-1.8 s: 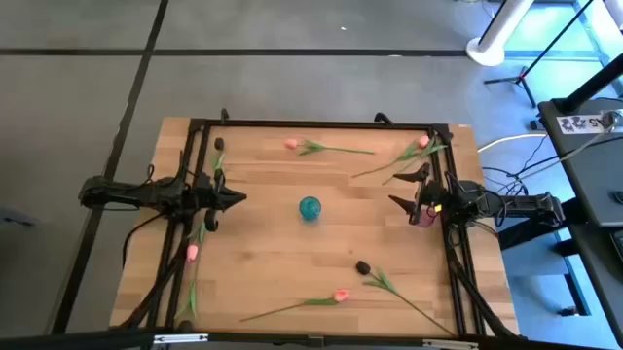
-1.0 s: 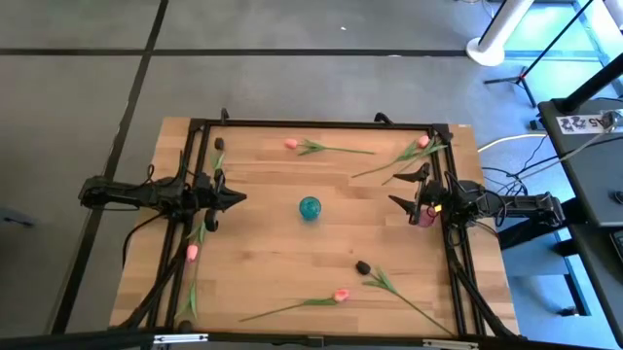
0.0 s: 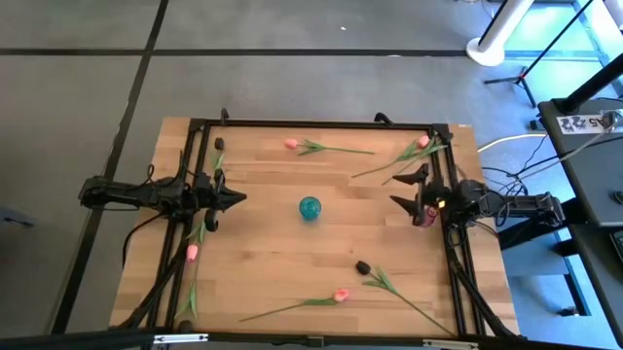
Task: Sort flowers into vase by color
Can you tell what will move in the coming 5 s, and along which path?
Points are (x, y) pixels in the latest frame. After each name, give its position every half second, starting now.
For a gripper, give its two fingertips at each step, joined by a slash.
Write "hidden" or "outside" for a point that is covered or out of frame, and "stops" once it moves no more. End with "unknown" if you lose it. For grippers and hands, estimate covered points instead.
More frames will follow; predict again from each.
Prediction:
pink tulip: (322, 148) (322, 148) (322, 148) (322, 148) (322, 148) (322, 148) (323, 147) (318, 133) (334, 144) (376, 163) (414, 164)
robot's right gripper: (391, 197)/(393, 178) (380, 196)/(380, 178) (345, 196)/(349, 178) (323, 169)/(331, 152) (317, 149)/(323, 138) (329, 151)/(332, 142) (331, 148)/(331, 148) (326, 136)/(326, 136) (329, 136)/(329, 136) (385, 179)/(385, 179) (417, 177)/(417, 177)

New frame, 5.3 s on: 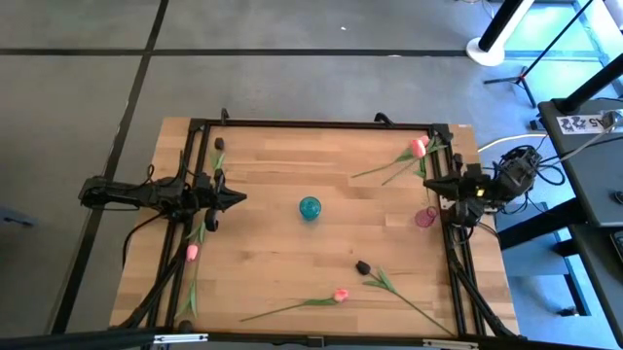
pink tulip: (422, 168) (421, 161) (422, 162) (424, 158) (423, 159) (421, 161) (421, 162) (419, 163) (417, 169) (415, 175) (413, 179)
pink glass vase: (425, 217) (425, 217) (425, 217) (425, 217) (425, 217) (425, 217) (425, 217) (425, 217) (429, 223) (433, 231) (436, 235)
robot's left gripper: (246, 197)/(246, 197) (246, 197)/(246, 197) (239, 201)/(239, 201) (238, 227)/(238, 227) (301, 226)/(301, 226) (323, 215)/(323, 215) (363, 208)/(363, 208) (389, 204)/(388, 211) stops

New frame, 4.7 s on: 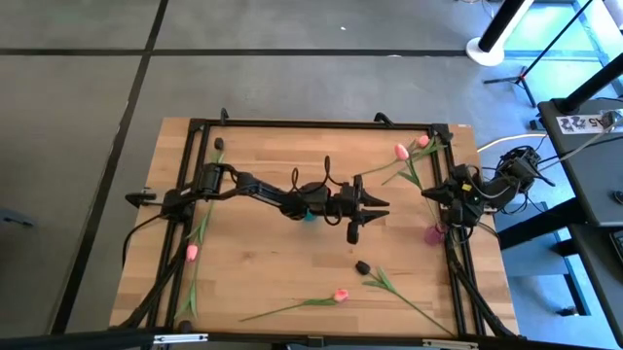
pink tulip: (414, 178) (413, 180) (413, 182) (414, 178) (416, 172) (411, 178) (408, 187) (408, 199) (408, 204) (416, 207) (453, 201)
robot's left gripper: (389, 206)/(388, 213) (389, 208)/(388, 215) (398, 202)/(398, 208) (402, 178)/(403, 190) (412, 176)/(413, 190) (415, 184)/(416, 189) (414, 199)/(414, 199) (413, 206)/(413, 207) (412, 207)/(413, 210) (399, 228)/(399, 237) (395, 254)/(394, 264)
robot's right gripper: (422, 193)/(422, 193) (420, 195)/(420, 195) (420, 196)/(420, 196) (419, 197)/(419, 197) (417, 188)/(417, 188) (409, 192)/(409, 192) (416, 195)/(416, 182) (408, 201)/(409, 190) (406, 199)/(406, 198) (414, 204)/(414, 203) (472, 195)/(471, 195)

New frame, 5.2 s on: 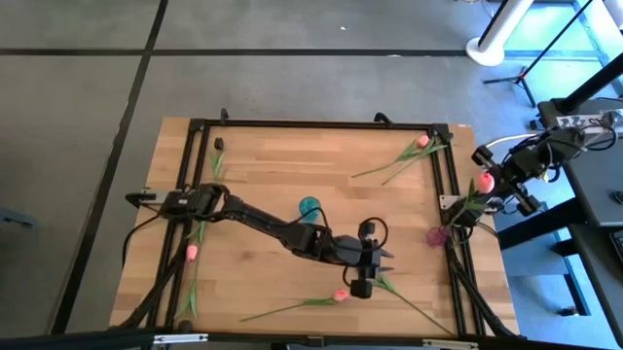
pink tulip: (468, 202) (464, 205) (452, 212) (447, 209) stops
pink tulip: (397, 158) (397, 158) (397, 158) (397, 158) (397, 158) (397, 158) (393, 154) (381, 167) (362, 169) (351, 165) (357, 163)
blue glass vase: (310, 208) (310, 208) (310, 208) (310, 208) (310, 208) (310, 208) (310, 208) (310, 208) (293, 208) (277, 208) (277, 208)
robot's left gripper: (393, 258)/(393, 268) (392, 249)/(393, 259) (394, 215)/(396, 223) (392, 178)/(395, 185) (369, 170)/(372, 176) (355, 170)/(359, 176) (352, 176)/(352, 176) (351, 178)/(351, 178) (307, 186)/(307, 186) (318, 188)/(318, 189) (341, 176)/(343, 182)
robot's right gripper: (473, 201)/(472, 200) (469, 202)/(469, 201) (465, 206)/(458, 198) (479, 187)/(469, 175) (473, 186)/(464, 174) (473, 187)/(464, 174) (473, 187)/(464, 174) (465, 191)/(457, 179) stops

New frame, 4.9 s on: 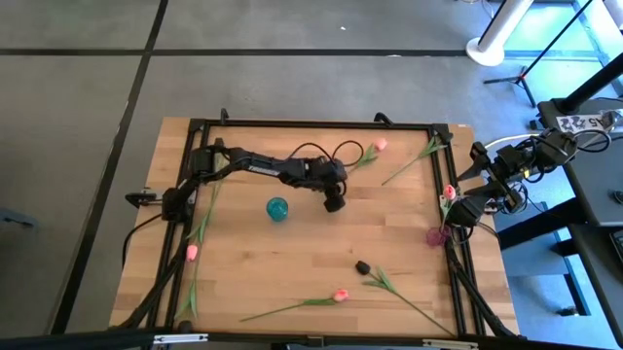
pink tulip: (357, 163) (357, 163) (354, 155) (388, 163) (408, 182) (402, 196) (395, 211) (391, 205) (405, 171) (420, 144) (431, 143)
robot's left gripper: (339, 181)/(341, 187) (340, 177)/(342, 181) (338, 176)/(338, 177) (372, 151)/(372, 151) (377, 166)/(377, 166) (371, 202)/(372, 209) (366, 212)/(366, 215) (364, 207)/(364, 207) (371, 176)/(371, 176) (379, 143)/(379, 143) (383, 150)/(383, 151)
robot's right gripper: (463, 195)/(455, 182) (463, 195)/(455, 182) (463, 195)/(455, 182) (446, 195)/(441, 182) (447, 174)/(445, 162) (447, 175)/(444, 162) (447, 176)/(444, 164) (447, 178)/(444, 166) (451, 173)/(448, 160) (455, 150)/(456, 137) (456, 149)/(457, 135)

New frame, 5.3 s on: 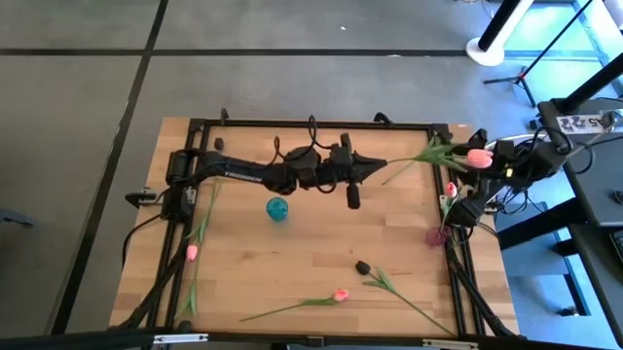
pink tulip: (437, 158) (438, 157) (437, 156) (434, 156) (447, 165) (472, 190) (475, 205) (469, 208) (463, 210) (462, 212) (460, 214)
robot's left gripper: (385, 163)/(385, 163) (386, 164)/(386, 164) (386, 170)/(386, 170) (386, 177)/(387, 184) (375, 209)/(375, 220) (372, 236)/(371, 245) (370, 241)/(369, 249) (370, 241)/(369, 249) (370, 243)/(369, 251) (377, 238)/(376, 246) (386, 217)/(386, 229)
robot's right gripper: (442, 162)/(442, 148) (428, 174)/(430, 158) (425, 154)/(427, 146) (421, 154)/(422, 153) (428, 167)/(428, 166) (477, 210)/(476, 210) (468, 218)/(468, 218) (473, 210)/(472, 209) (459, 213)/(458, 212) (459, 220)/(454, 213) (488, 207)/(476, 195)

